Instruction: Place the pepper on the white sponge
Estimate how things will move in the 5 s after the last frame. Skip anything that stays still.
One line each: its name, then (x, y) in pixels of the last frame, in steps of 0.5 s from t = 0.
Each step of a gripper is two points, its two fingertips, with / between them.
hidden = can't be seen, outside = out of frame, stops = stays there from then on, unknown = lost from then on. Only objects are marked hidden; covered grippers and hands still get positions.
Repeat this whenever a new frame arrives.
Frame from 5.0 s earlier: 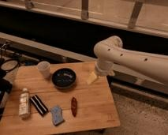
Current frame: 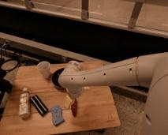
robot's right gripper: (69, 108)/(86, 91) (69, 102)/(88, 89) (66, 101)/(87, 92) (67, 103)/(86, 91) (66, 103)/(86, 92) (67, 103)/(87, 92) (69, 104)/(89, 96) (68, 104)/(88, 95) (67, 104)/(87, 95) stops

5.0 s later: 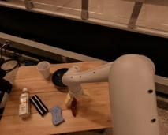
dark red pepper: (74, 107) (73, 107) (71, 108) (70, 108) (69, 109) (67, 109) (66, 109) (65, 110) (63, 110) (62, 111) (61, 111)
robot's right gripper: (68, 105)/(88, 97) (71, 104)/(85, 99) (75, 103)/(80, 102) (73, 102)/(77, 100) (68, 102)/(73, 99) (63, 102)/(67, 100) (64, 106)/(68, 103) (65, 107)/(70, 104) (56, 108)/(60, 105) (58, 108)/(62, 105) (56, 108)/(61, 105)

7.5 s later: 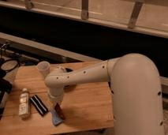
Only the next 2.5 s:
dark red pepper: (60, 111) (60, 112) (61, 112) (59, 114) (58, 116) (59, 116)
robot's right gripper: (55, 107)/(57, 106) (56, 107)/(57, 107) (57, 108)/(58, 107) (54, 110)/(55, 109) (52, 112)/(58, 108) (50, 115)/(59, 107)

